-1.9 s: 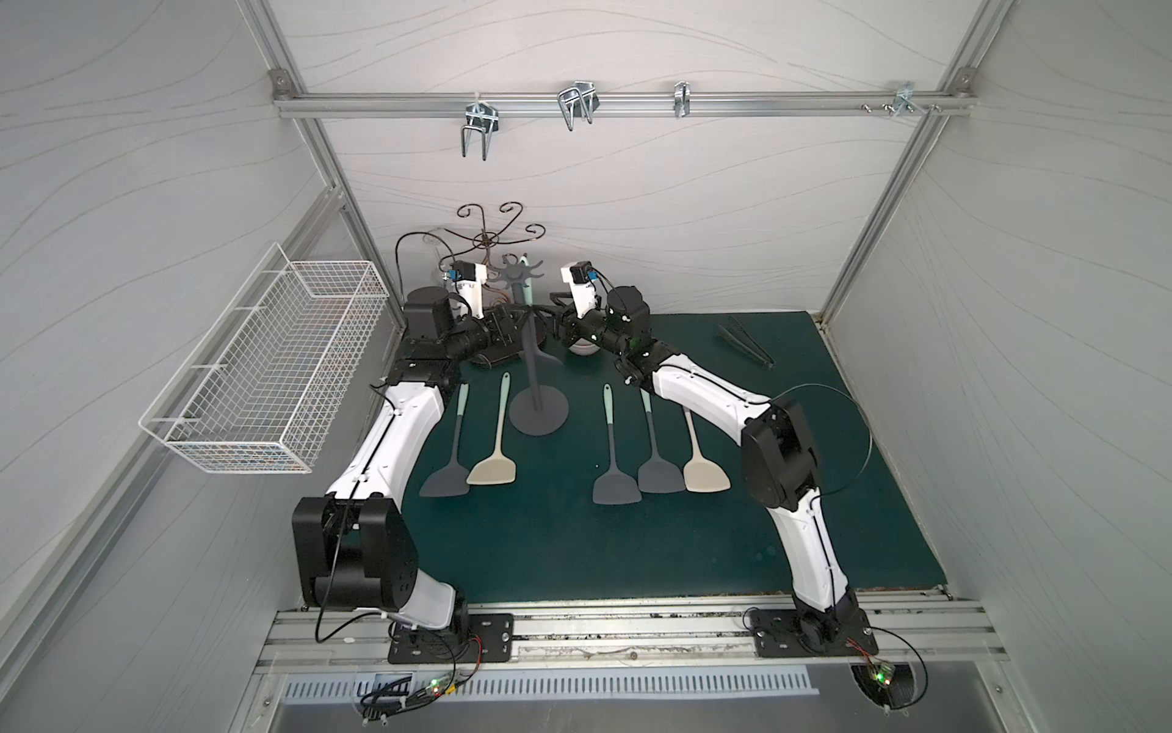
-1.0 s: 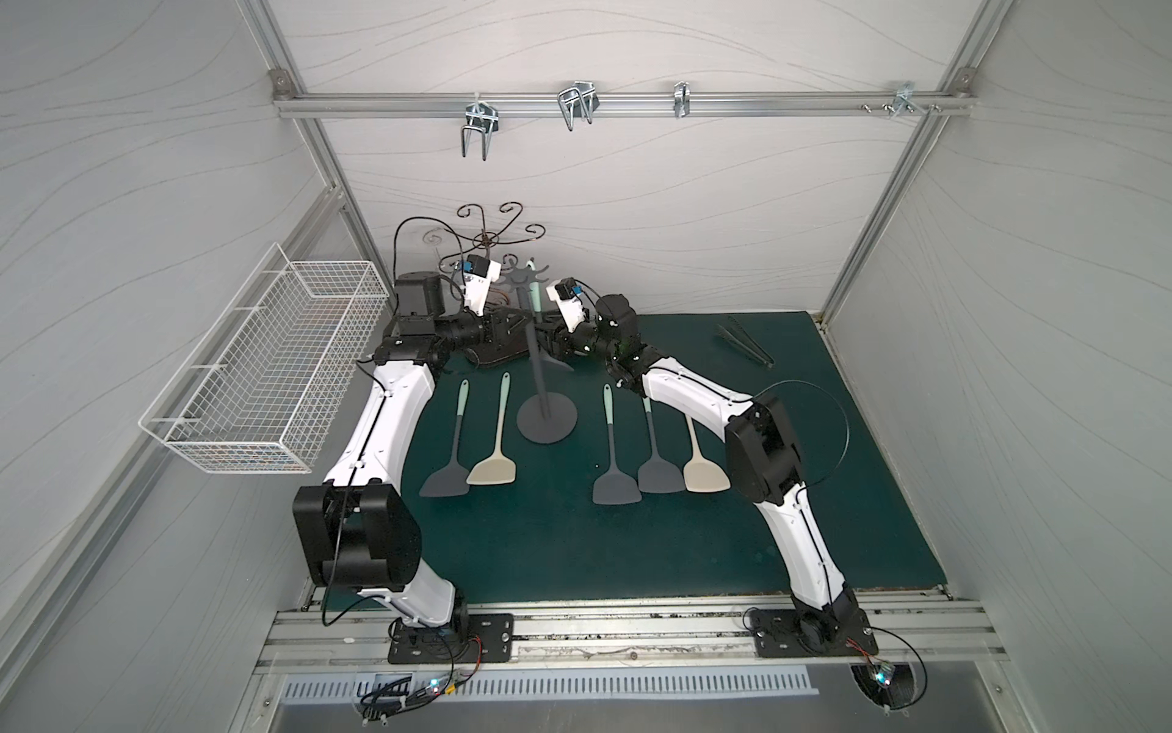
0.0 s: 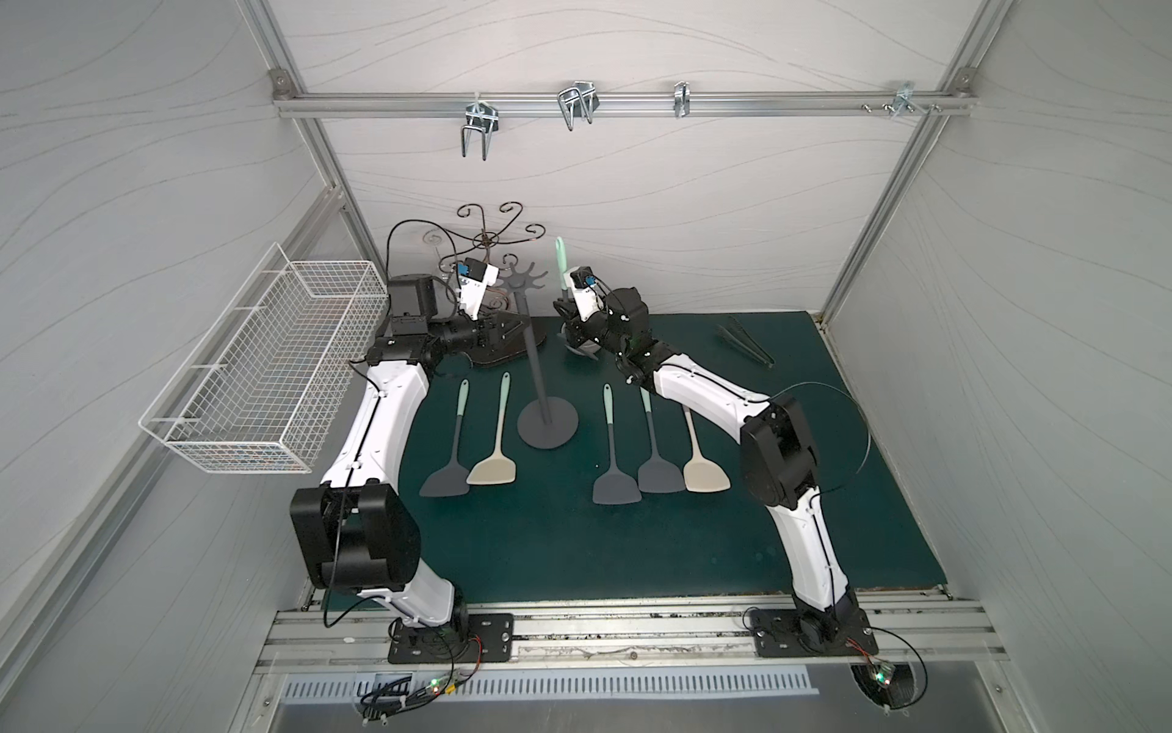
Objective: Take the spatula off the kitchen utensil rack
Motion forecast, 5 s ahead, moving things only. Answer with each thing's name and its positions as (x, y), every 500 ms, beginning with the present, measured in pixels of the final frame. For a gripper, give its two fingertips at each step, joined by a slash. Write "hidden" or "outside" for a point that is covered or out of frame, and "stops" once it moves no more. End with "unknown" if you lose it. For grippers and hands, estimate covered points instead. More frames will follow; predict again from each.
grey spatula with mint handle: (573, 308) (613, 340) (670, 407) (683, 443) (678, 447) (678, 447) (651, 445) (613, 442) stops
robot's left gripper: (525, 319)/(530, 322) (512, 327)/(533, 334) (507, 403)/(533, 409) (643, 427)/(669, 446) (669, 407)/(691, 414) (672, 394)/(687, 396) (660, 389)/(665, 391) (639, 395)/(640, 399) stops
robot's right gripper: (555, 303)/(557, 301) (604, 312)/(607, 311) (653, 406)/(655, 405) (663, 439)/(665, 438) (657, 445)/(659, 443) (659, 442)/(661, 440) (656, 447)/(668, 430) (640, 462)/(639, 452) (605, 458)/(605, 455) (611, 451)/(611, 451) (614, 461)/(616, 446)

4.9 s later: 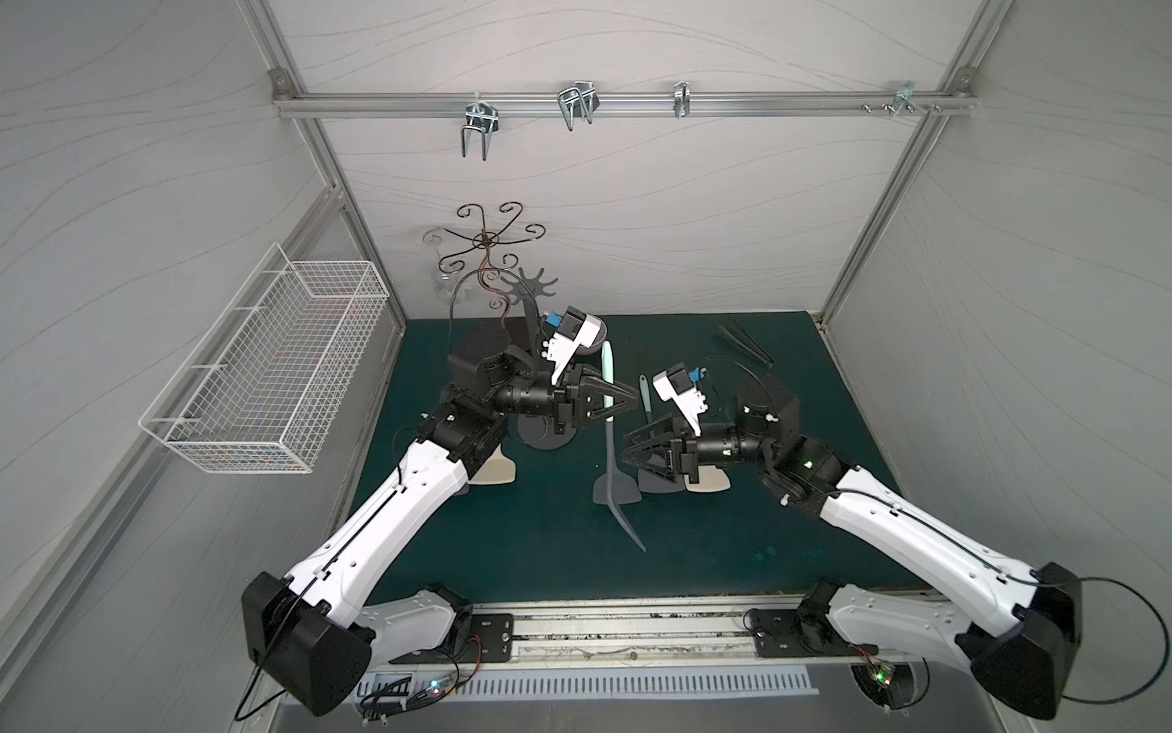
grey spatula with mint handle: (612, 451) (608, 449) (652, 412) (738, 420) (747, 428) (739, 430) stops
robot's left gripper: (636, 397)/(636, 401) (631, 394)/(631, 399) (593, 376)/(613, 393) (550, 387)/(580, 404) (550, 393)/(580, 410) (548, 394)/(579, 410) (544, 394)/(575, 410) (500, 394)/(548, 408) (460, 420)/(510, 421) (430, 427)/(477, 418) (441, 421)/(483, 413)
robot's right gripper: (620, 458)/(623, 442) (601, 455)/(601, 454) (651, 406)/(653, 405) (738, 400)/(741, 400) (745, 418)/(747, 418) (734, 426)/(736, 425) (724, 425)/(739, 423) (748, 395)/(787, 390) (752, 427)/(797, 428) (747, 423)/(789, 425) (746, 409)/(788, 411)

